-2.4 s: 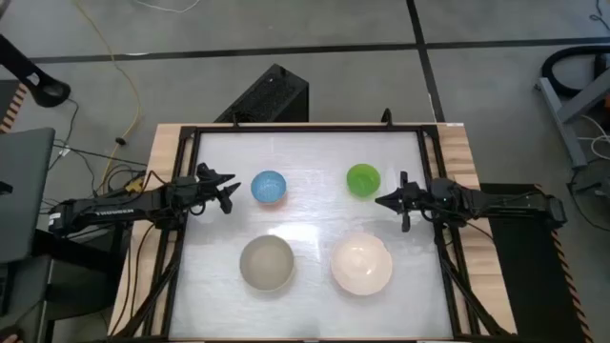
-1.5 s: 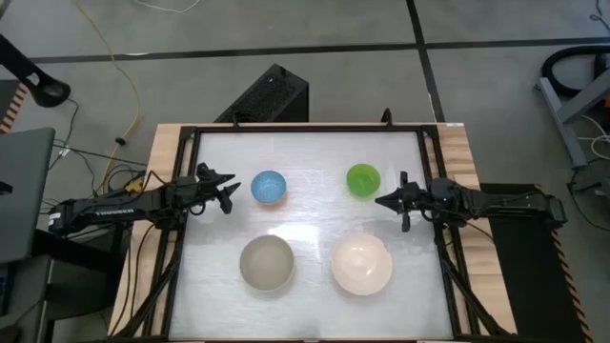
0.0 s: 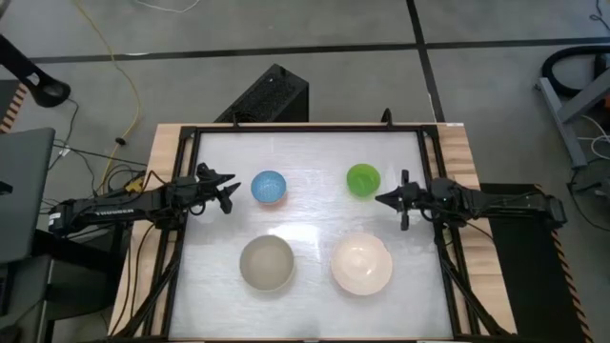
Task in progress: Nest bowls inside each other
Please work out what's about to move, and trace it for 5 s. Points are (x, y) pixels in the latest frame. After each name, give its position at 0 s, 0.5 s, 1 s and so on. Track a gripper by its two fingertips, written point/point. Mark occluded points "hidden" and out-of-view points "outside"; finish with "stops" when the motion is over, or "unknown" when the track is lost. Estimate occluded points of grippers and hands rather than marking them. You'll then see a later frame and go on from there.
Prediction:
gray bowl: (267, 263) (267, 263) (267, 263) (267, 263) (267, 263) (267, 263) (269, 265) (281, 264) (326, 257) (352, 255) (359, 258)
right gripper: (376, 199)/(376, 197) (381, 181)/(382, 179) (359, 171)/(360, 169) (327, 196)/(329, 191) (295, 221)/(297, 213) (270, 241)/(272, 232) (270, 242)/(272, 236) (279, 239)/(281, 236) (325, 233)/(327, 230) (356, 233)/(358, 230) (365, 237)/(367, 234)

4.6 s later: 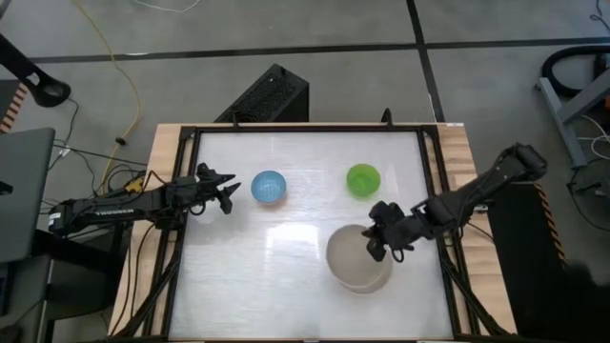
small blue bowl: (269, 187) (269, 187) (269, 187) (269, 187) (269, 187) (269, 187) (269, 187) (269, 187) (271, 187) (275, 188) (310, 223)
right gripper: (361, 233)/(363, 231) (366, 238)/(368, 235) (367, 240)/(369, 237) (361, 237)/(365, 230) (346, 227)/(351, 218) (326, 219)/(329, 209) (301, 212)/(303, 201) (277, 206)/(277, 194) (269, 202)/(268, 192) (272, 199)/(270, 195) (307, 238)/(306, 234)

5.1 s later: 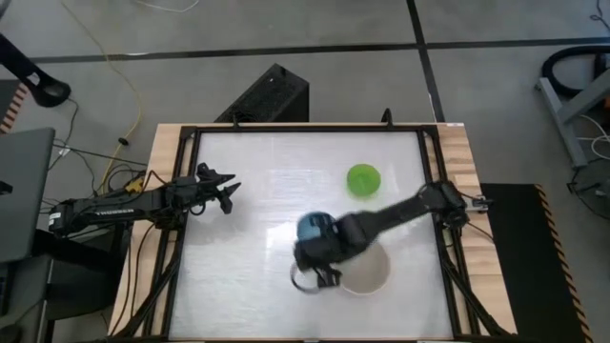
small blue bowl: (316, 231) (355, 262) (363, 261) stops
right gripper: (314, 246)/(314, 242) (347, 280)/(349, 276) (354, 279)/(356, 275) (356, 275)/(357, 271) (351, 273)/(353, 269) (350, 275)/(352, 271) (349, 276)/(352, 272) (347, 277)/(352, 268) (339, 264)/(341, 252) (337, 202)/(332, 193) (346, 184)/(341, 175)

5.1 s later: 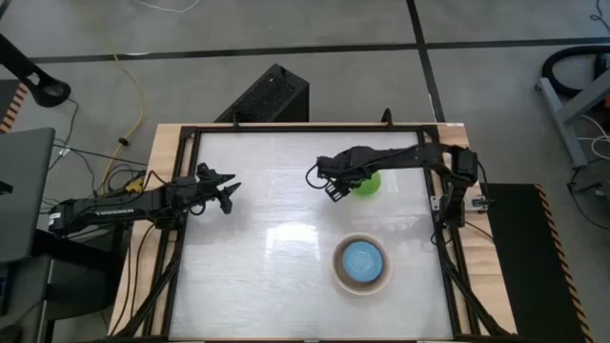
small green bowl: (363, 179) (363, 179) (365, 178) (354, 204) (349, 232) (357, 252) (361, 262) stops
right gripper: (349, 183)/(343, 174) (352, 183)/(348, 178) (353, 181)/(350, 177) (345, 213)/(344, 210) (341, 246)/(342, 244) (346, 267)/(348, 264) (350, 278)/(352, 275) stops

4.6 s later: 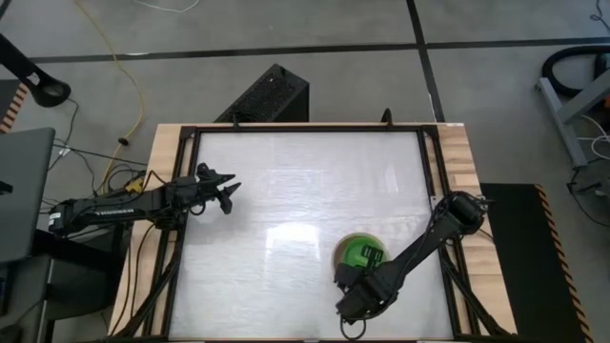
right gripper: (351, 272)/(353, 269) (349, 274)/(352, 271) (347, 275)/(350, 268) (345, 275)/(349, 266) (330, 241)/(332, 231) (335, 209)/(335, 202) (361, 195)/(361, 193) (368, 201)/(368, 199) stops

